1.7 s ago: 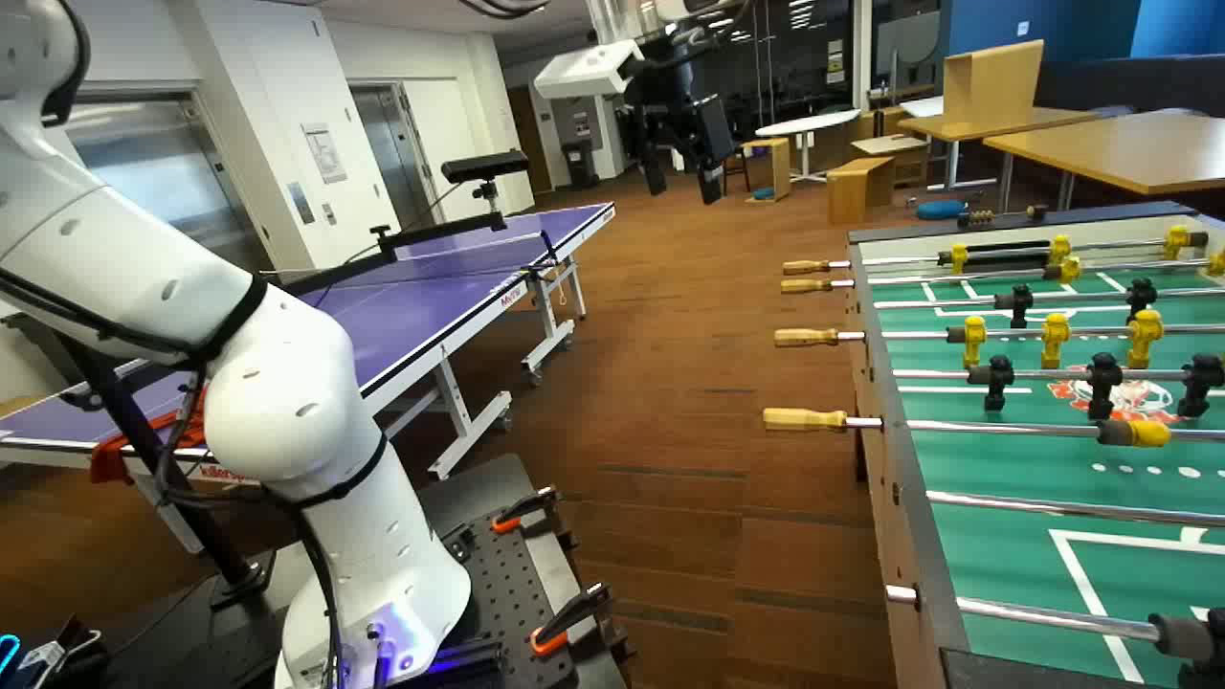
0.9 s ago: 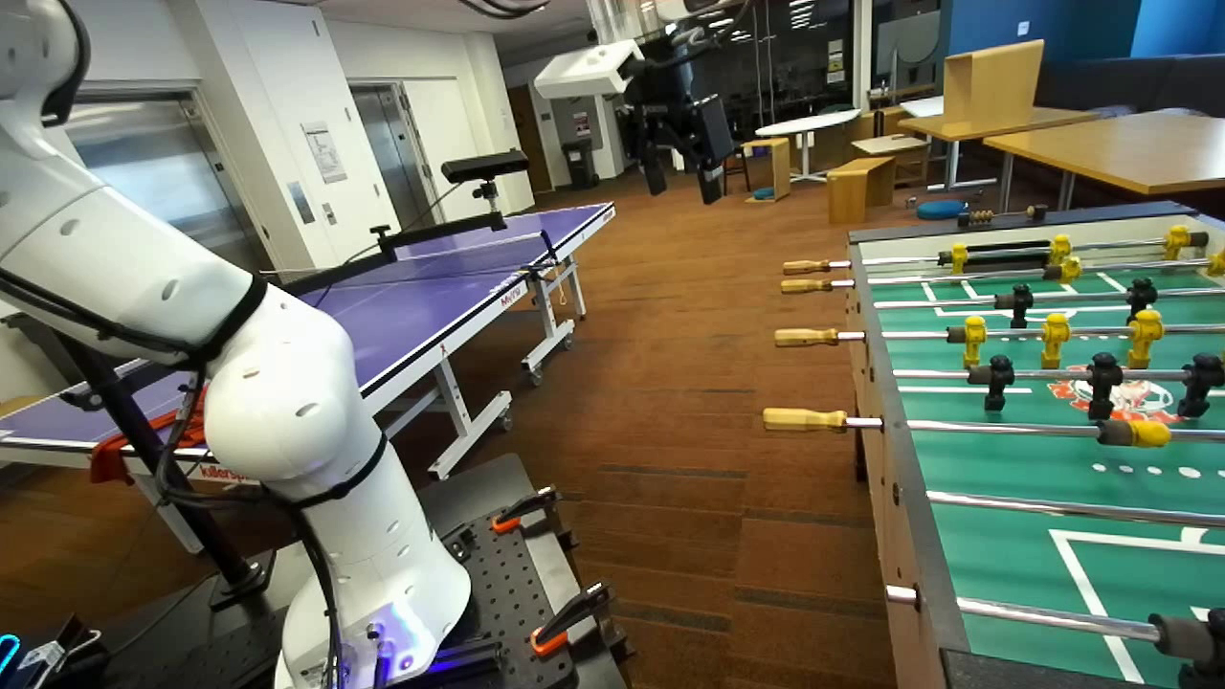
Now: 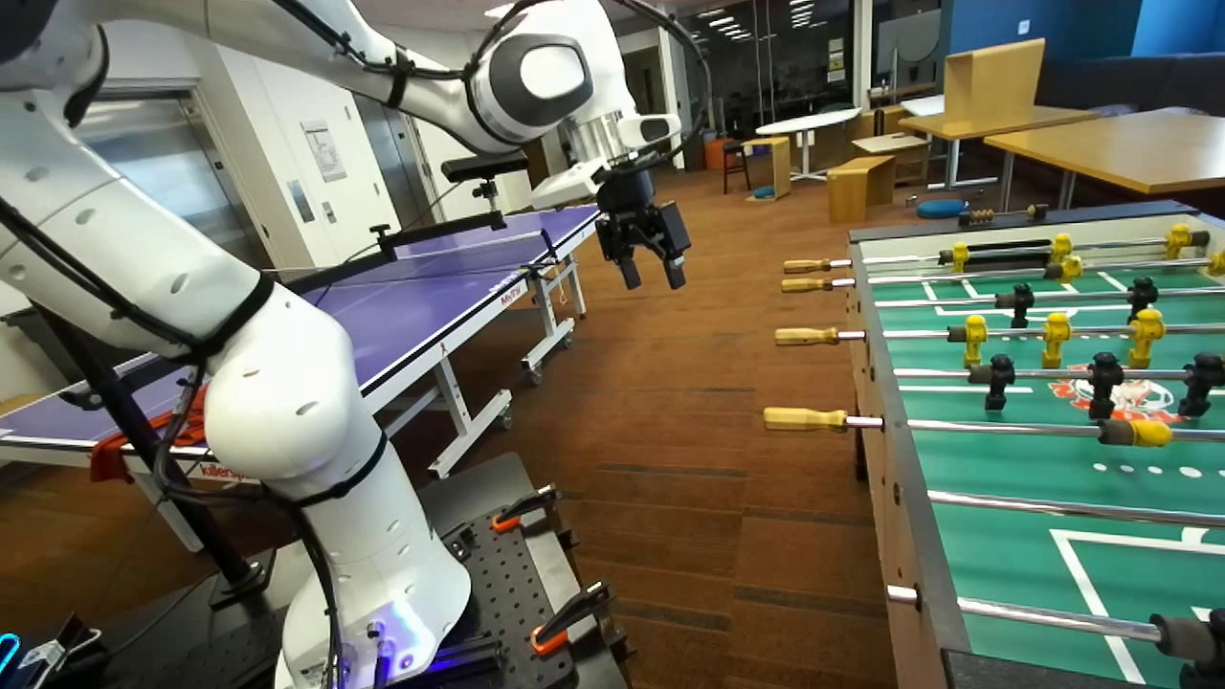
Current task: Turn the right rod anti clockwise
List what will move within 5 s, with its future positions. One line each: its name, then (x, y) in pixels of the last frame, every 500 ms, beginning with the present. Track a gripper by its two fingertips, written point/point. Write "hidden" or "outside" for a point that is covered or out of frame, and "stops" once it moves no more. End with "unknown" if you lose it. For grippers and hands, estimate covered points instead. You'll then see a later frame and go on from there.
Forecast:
gripper: (680, 285)/(638, 286) (674, 346)/(637, 357) (686, 380)/(649, 402) (697, 379)/(661, 408) (704, 365)/(689, 408) (689, 432)/(685, 452) (687, 448)/(688, 460) (691, 462)/(694, 454) (721, 428)/(724, 408) (745, 395)/(747, 373) (749, 394)/(752, 372)

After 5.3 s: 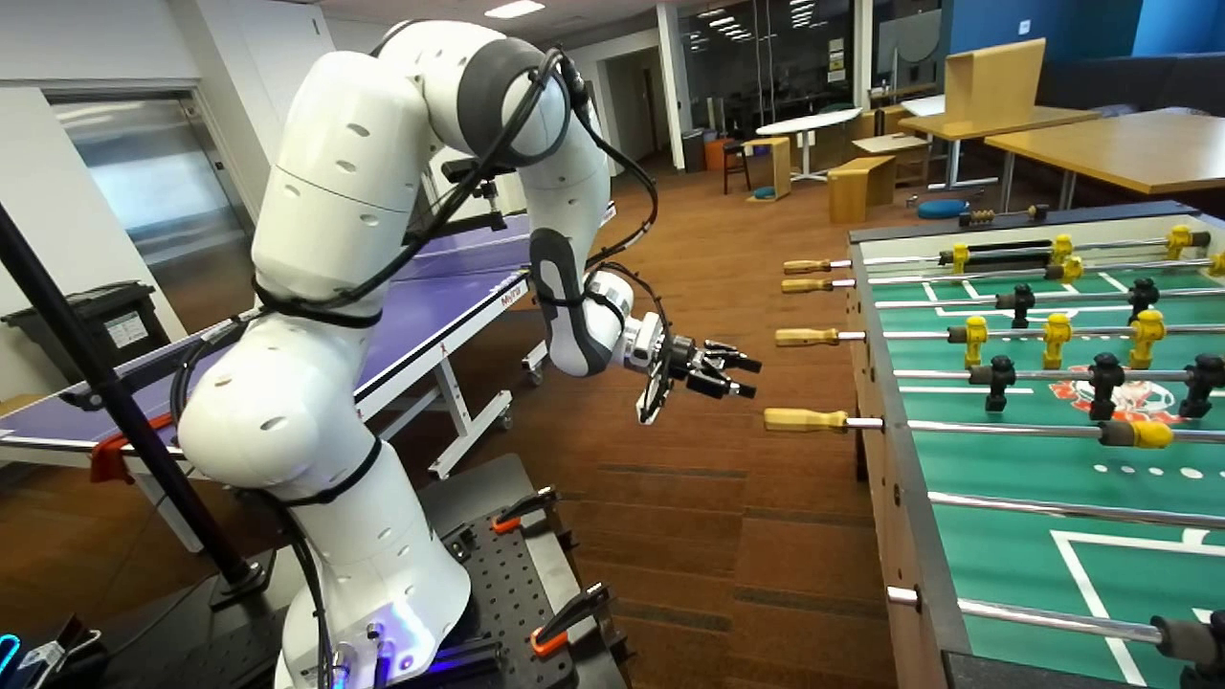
gripper: (754, 393)/(759, 370) (753, 406)/(758, 383) (761, 426)/(766, 401) (761, 441)/(767, 414) (764, 442)/(770, 414) (764, 441)/(771, 413) (773, 428)/(775, 414) (770, 425)/(772, 414) (765, 421)/(766, 417) (770, 418)/(770, 421) (773, 415)/(771, 425)

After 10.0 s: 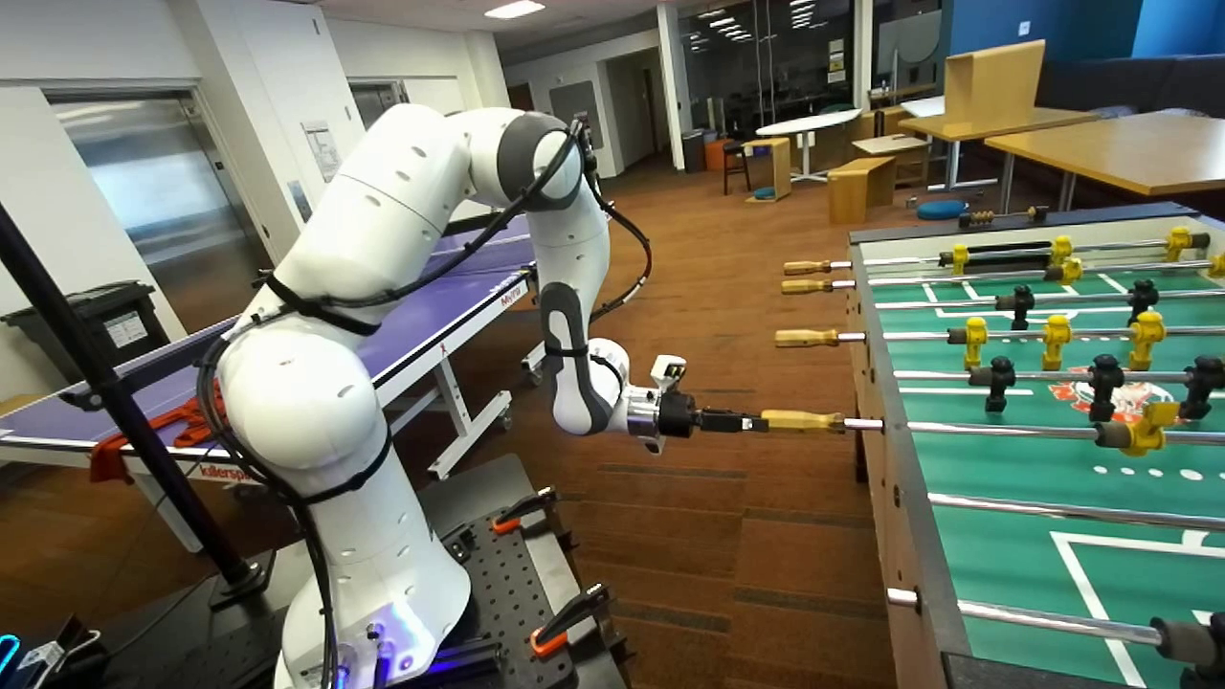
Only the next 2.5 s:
gripper: (767, 424)/(767, 426) (764, 421)/(760, 424) (751, 417)/(745, 421) (727, 381)/(722, 386) (718, 327)/(709, 337) (715, 298)/(700, 324)

